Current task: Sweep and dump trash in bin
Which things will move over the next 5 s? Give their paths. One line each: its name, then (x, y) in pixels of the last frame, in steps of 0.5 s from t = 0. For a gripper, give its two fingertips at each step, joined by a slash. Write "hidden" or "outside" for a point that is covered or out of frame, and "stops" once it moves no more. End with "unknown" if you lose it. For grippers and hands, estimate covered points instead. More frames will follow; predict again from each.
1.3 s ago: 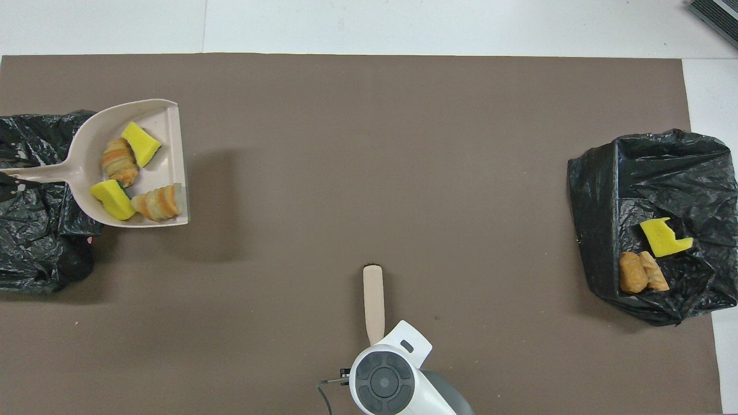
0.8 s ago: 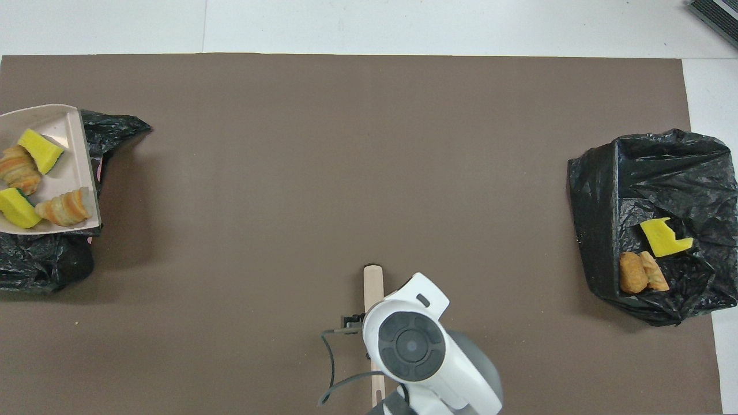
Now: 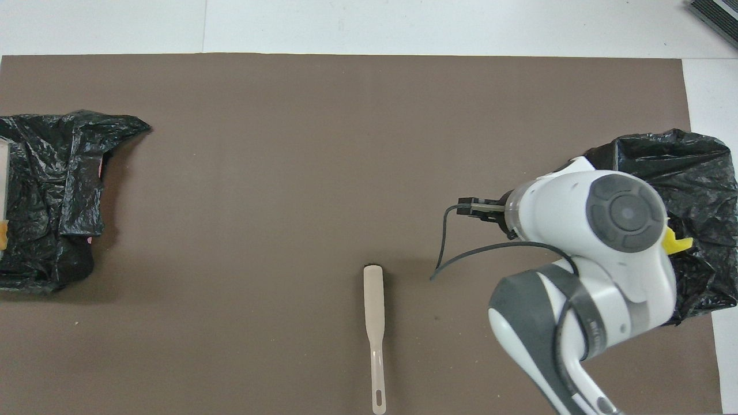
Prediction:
beige dustpan: (2, 184) hidden hidden hidden (12, 146) (64, 135) (128, 129) (222, 132) (310, 143) (356, 155) (375, 160)
striped bread piece: (2, 235) (15, 258) stops
robot's left gripper: outside outside outside outside outside outside (91, 187)/(74, 181) (217, 185)/(201, 184) (314, 200)/(299, 199) (373, 212)/(359, 212) (387, 208)/(371, 210)
robot's right gripper: (513, 218)/(465, 210) (630, 202)/(578, 197) (731, 194)/(668, 195) outside/(707, 215) outside/(706, 238) outside/(696, 237) stops

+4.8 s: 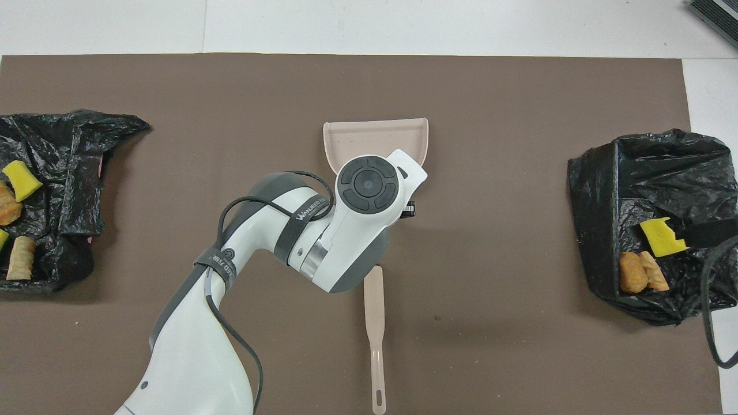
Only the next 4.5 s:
robot's left gripper: (386, 212)/(371, 213) (385, 195)/(352, 199) (321, 153)/(276, 156) (235, 125)/(187, 126) (142, 132)/(92, 131) (90, 155)/(33, 150) (74, 184)/(14, 177) (59, 196)/outside stops

